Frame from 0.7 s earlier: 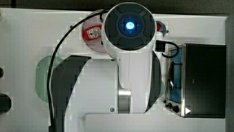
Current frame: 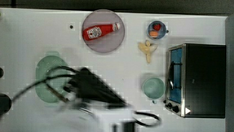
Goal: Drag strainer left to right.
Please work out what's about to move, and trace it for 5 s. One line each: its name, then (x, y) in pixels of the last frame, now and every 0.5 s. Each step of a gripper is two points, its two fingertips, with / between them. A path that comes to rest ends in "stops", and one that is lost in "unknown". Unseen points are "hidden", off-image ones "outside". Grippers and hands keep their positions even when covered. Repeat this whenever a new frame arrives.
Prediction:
green oval strainer: (52, 79) (52, 79) (52, 79) (52, 79) (52, 79) (58, 80) (75, 80) (91, 81) (107, 80) (123, 79) (132, 80)
gripper: (106, 100)/(83, 80) (59, 96)/(45, 81) (48, 98)/(43, 81) (54, 87)/(54, 71) (64, 88)/(63, 73) (71, 88)/(71, 73) (83, 88)/(85, 73) (98, 87)/(100, 73) (114, 86)/(116, 72) (130, 85)/(132, 71) (140, 87)/(141, 73)

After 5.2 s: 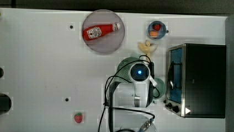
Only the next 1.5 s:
gripper: (139, 85)/(139, 70) (137, 86)/(130, 70) (133, 88)/(121, 68) (138, 110)/(122, 88)

